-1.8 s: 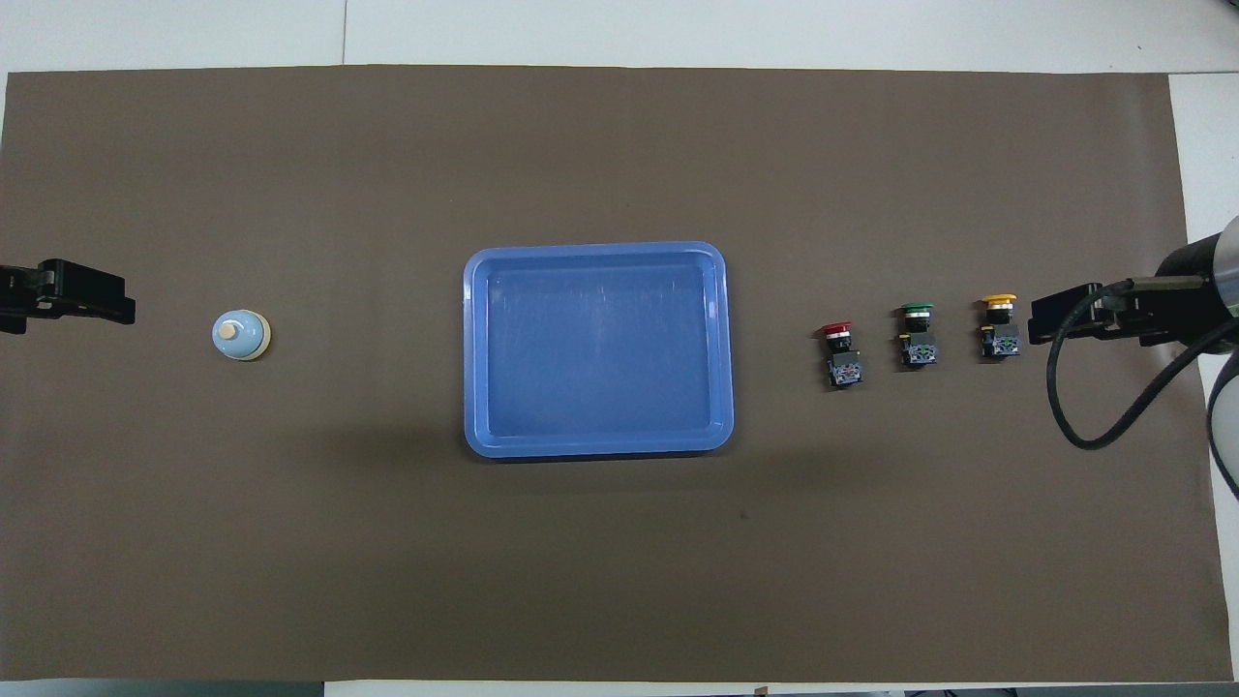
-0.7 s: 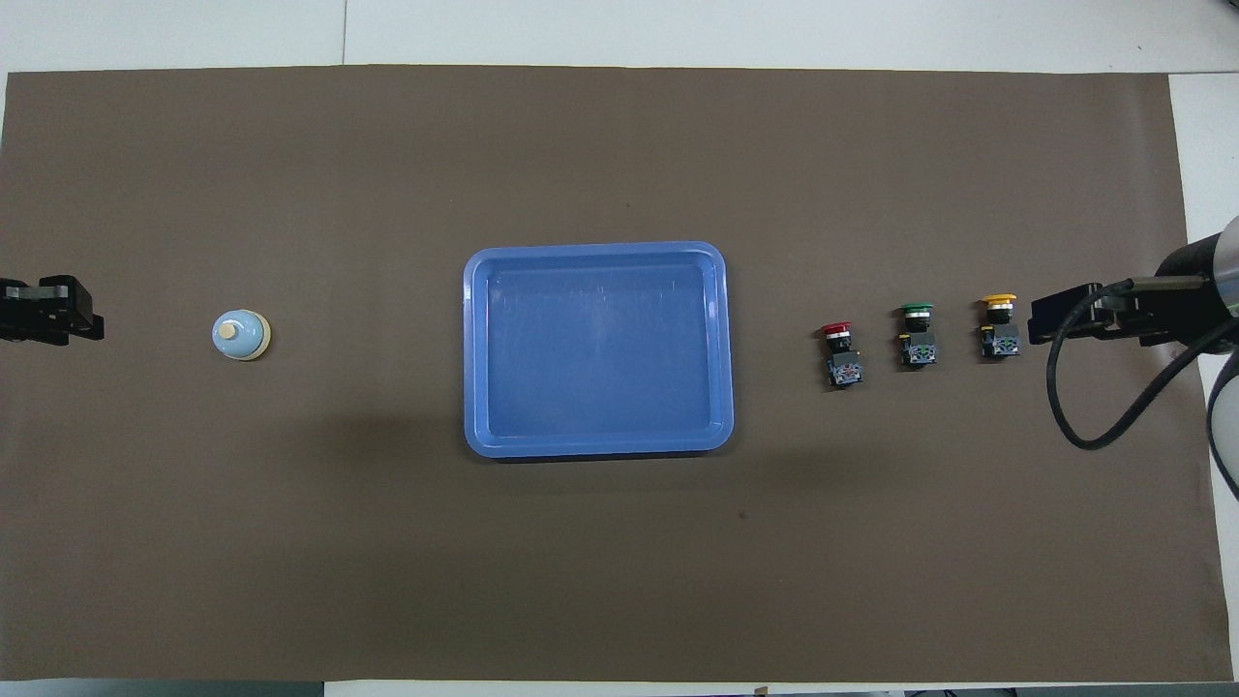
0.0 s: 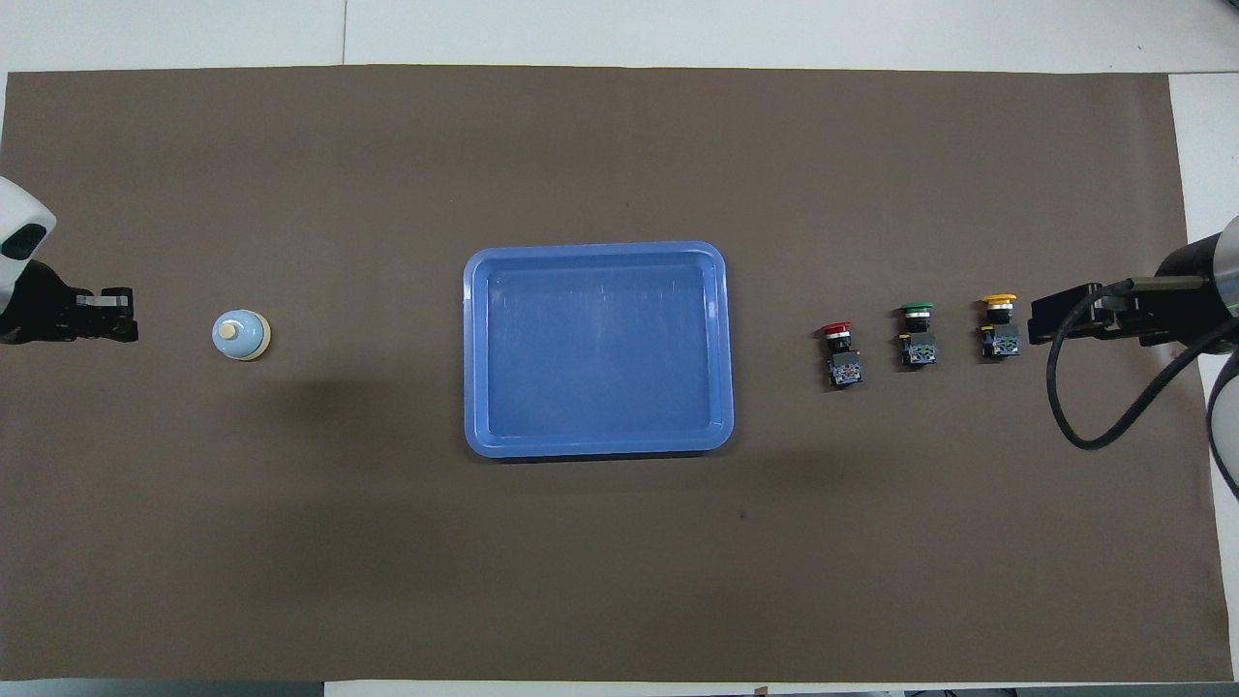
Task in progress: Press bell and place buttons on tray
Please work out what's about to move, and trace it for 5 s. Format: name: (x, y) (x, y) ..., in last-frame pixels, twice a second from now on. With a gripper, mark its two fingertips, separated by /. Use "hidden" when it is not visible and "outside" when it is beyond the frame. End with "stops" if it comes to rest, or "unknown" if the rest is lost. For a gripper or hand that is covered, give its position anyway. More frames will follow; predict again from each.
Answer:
robot's left gripper: (152, 329)/(151, 329) (194, 329)/(193, 329) (208, 322)/(207, 322) (213, 326)/(212, 326) (180, 315)/(158, 318) (165, 319)/(74, 329) (151, 345)/(56, 355) (154, 351)/(60, 361) (163, 349)/(70, 360) stops
robot's right gripper: (1145, 331)/(1038, 330) (1145, 331)/(1038, 330) (1145, 331)/(1038, 330) (1145, 331)/(1038, 330) (1145, 331)/(1039, 330) (1145, 331)/(1039, 330) (1145, 331)/(1039, 330) (1164, 332)/(1057, 327) (1163, 332)/(1057, 327) (1157, 317)/(1058, 316) (1116, 306)/(1036, 305)

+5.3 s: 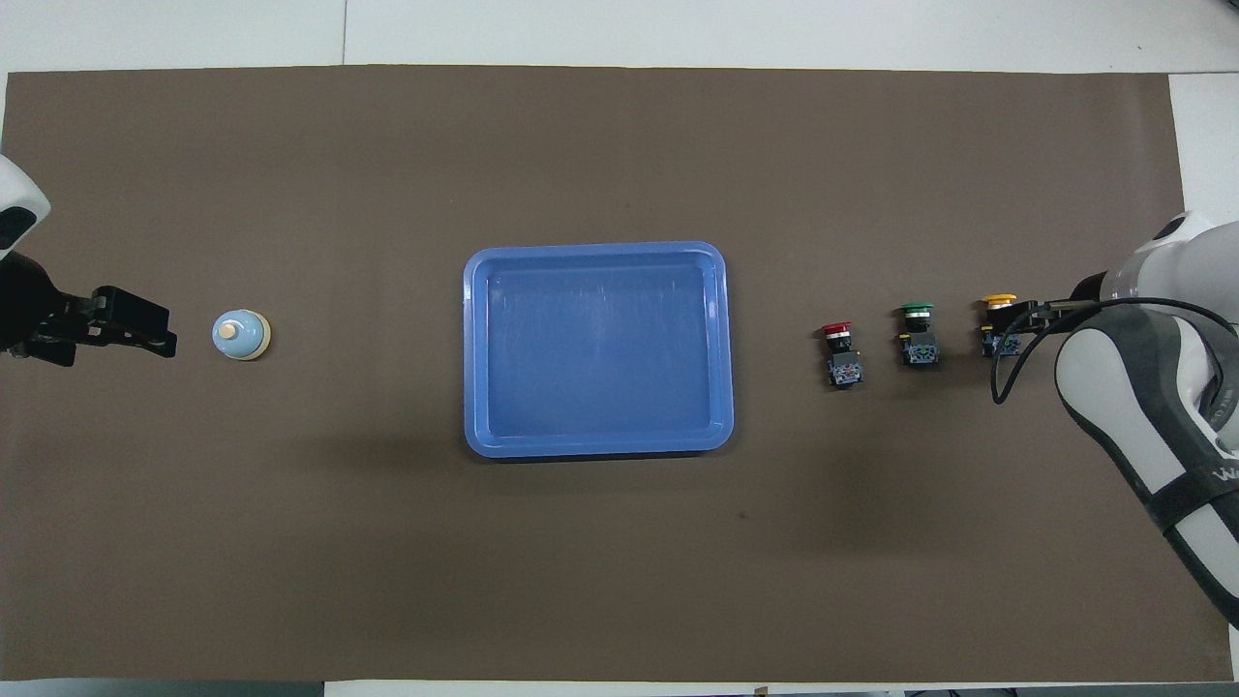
yellow push button: (999, 327) (999, 327) (1001, 322) (980, 287) (791, 310) hidden hidden hidden (676, 358) stops
robot's right gripper: (1080, 322)/(1006, 323) (1052, 330)/(984, 335) (1025, 329)/(995, 331) (991, 288)/(960, 292) (798, 318)/(766, 318) (701, 353)/(670, 350) (688, 363)/(659, 359) (704, 370)/(654, 364) (812, 318)/(738, 318) (942, 308)/(872, 317) (951, 333)/(884, 342)

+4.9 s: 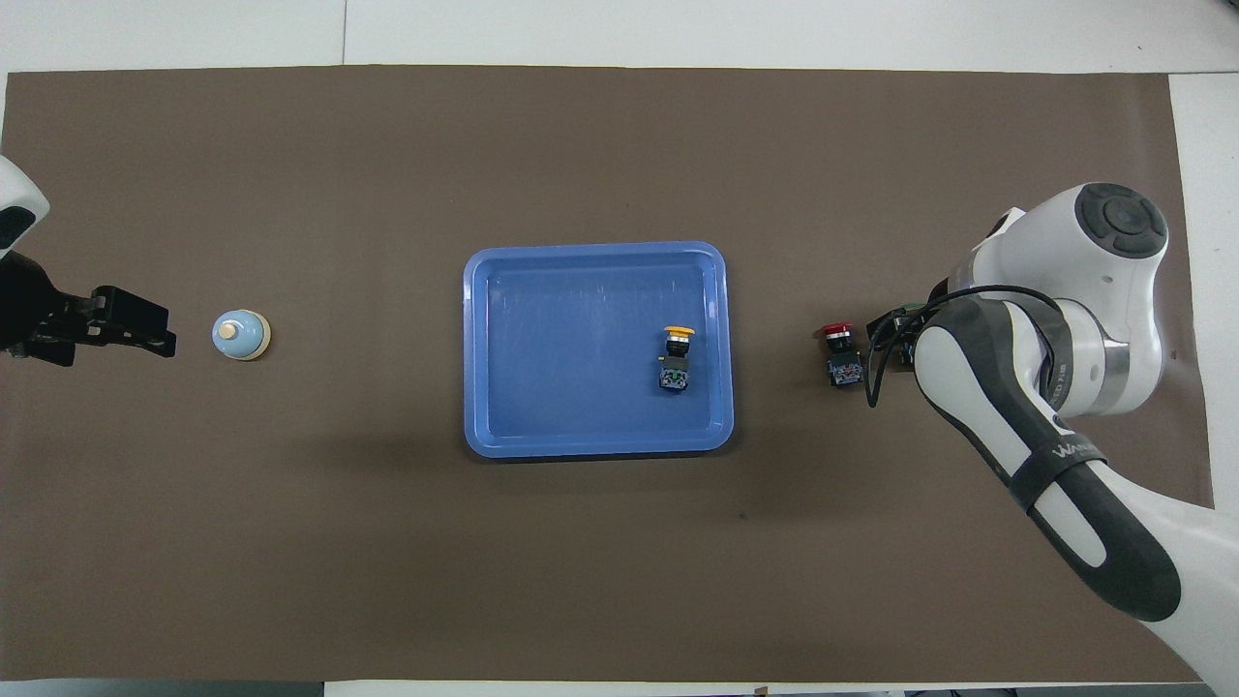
green push button: (918, 335) (918, 335) (914, 331) (861, 304) hidden hidden hidden hidden (602, 366) stops
robot's right gripper: (950, 330)/(883, 339) (965, 340)/(901, 348) (938, 346)/(909, 349) (842, 323)/(811, 326) (639, 353)/(608, 354) (641, 350)/(611, 350) (639, 362)/(609, 363) (626, 381)/(593, 382) (696, 347)/(624, 348) (893, 318)/(821, 327) (898, 355)/(832, 367)

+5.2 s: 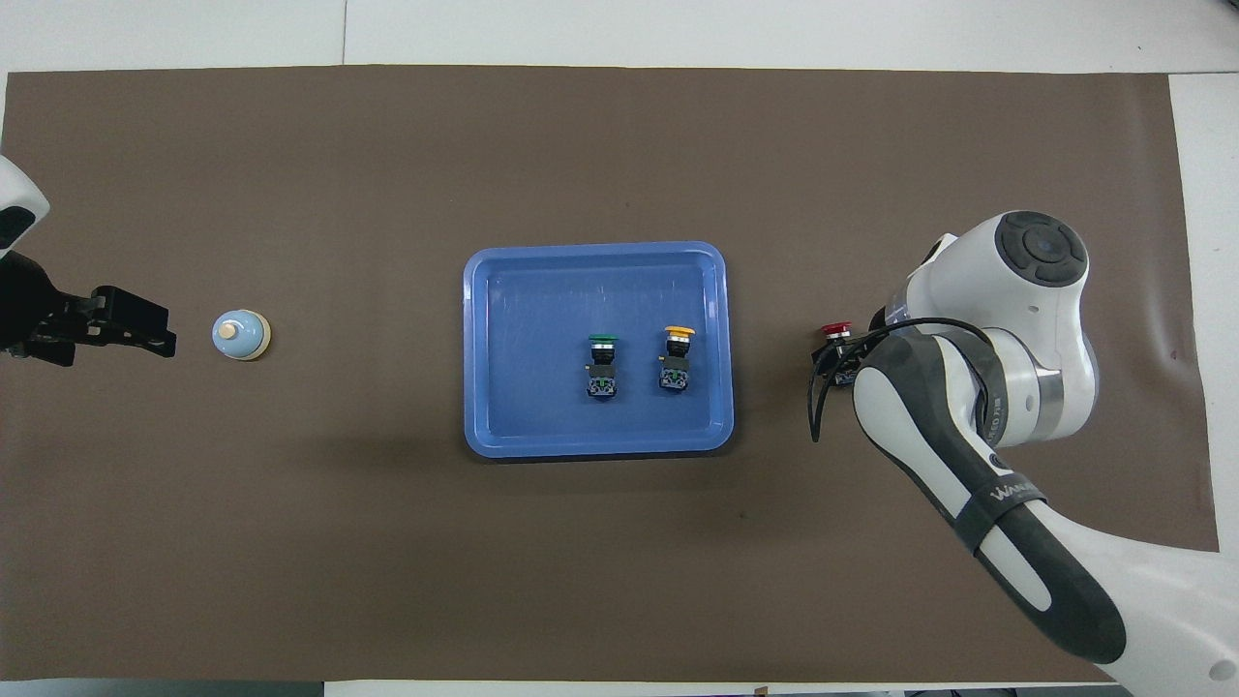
red push button: (840, 356) (840, 356) (827, 350) (711, 334) hidden hidden hidden hidden hidden hidden (519, 370)
robot's right gripper: (895, 352)/(829, 364) (878, 359)/(821, 371) (856, 364)/(828, 369) (740, 345)/(708, 350) (592, 349)/(560, 352) (547, 377)/(517, 380) (545, 380)/(509, 383) (575, 350)/(501, 354) (785, 272)/(694, 281) (980, 280)/(879, 291) (1080, 301)/(980, 300)

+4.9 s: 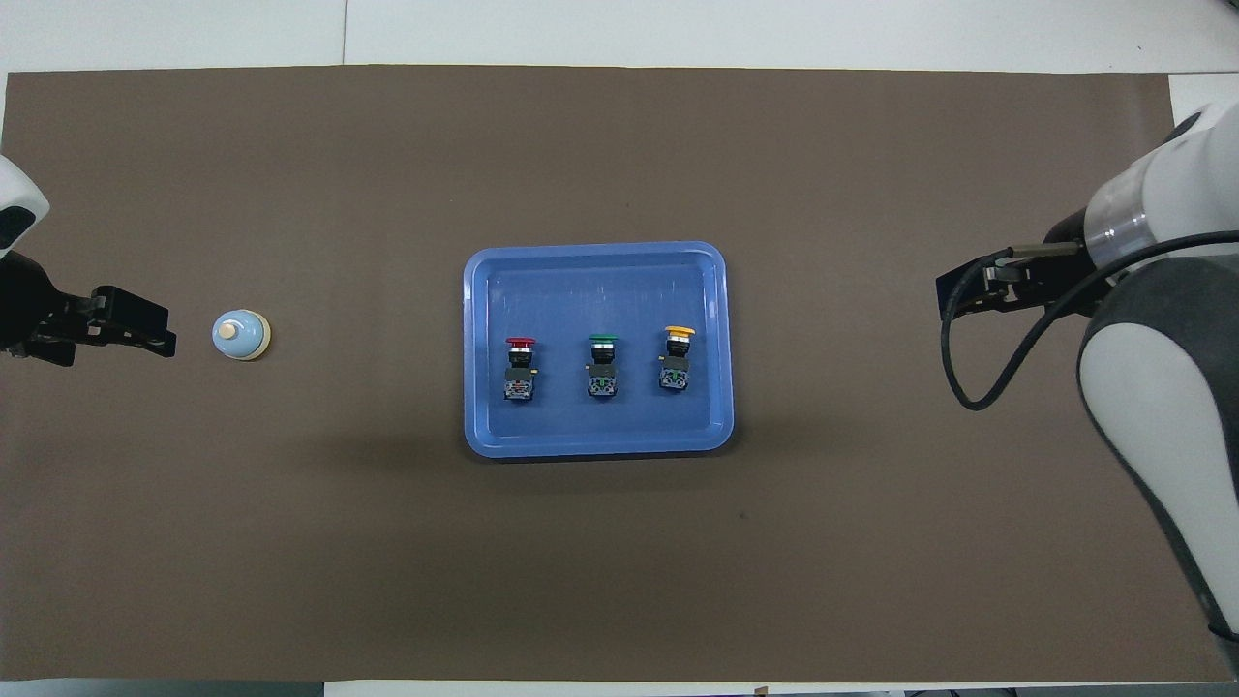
robot's left gripper: (160, 343)/(63, 353) (160, 343)/(63, 353) (160, 343)/(63, 353) (160, 343)/(63, 353) (160, 343)/(63, 353) (158, 336)/(62, 347) (152, 286)/(75, 297) (146, 303)/(145, 303) (165, 299)/(164, 300) (205, 321)/(205, 321) (219, 328)/(218, 328)
robot's right gripper: (1061, 304)/(961, 305) (1117, 302)/(1014, 299) (1145, 317)/(1039, 313) (1151, 323)/(1044, 319) stops

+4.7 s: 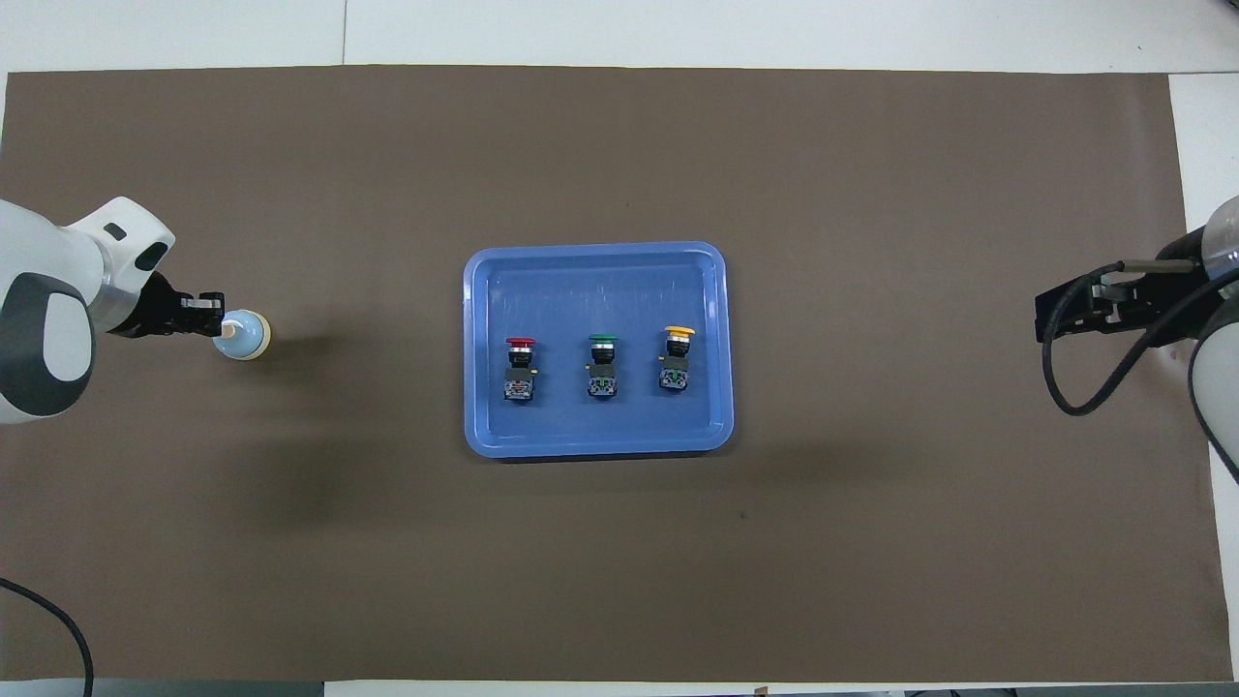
robot's left gripper: (212, 326)/(212, 327) (218, 328)/(217, 328) (170, 308)/(162, 309) (171, 322)/(90, 334) (175, 346)/(85, 357) (190, 350)/(100, 359) (182, 344)/(91, 354) (179, 335)/(87, 344) (145, 313)/(46, 323) (132, 312)/(32, 323) (128, 321)/(25, 331)

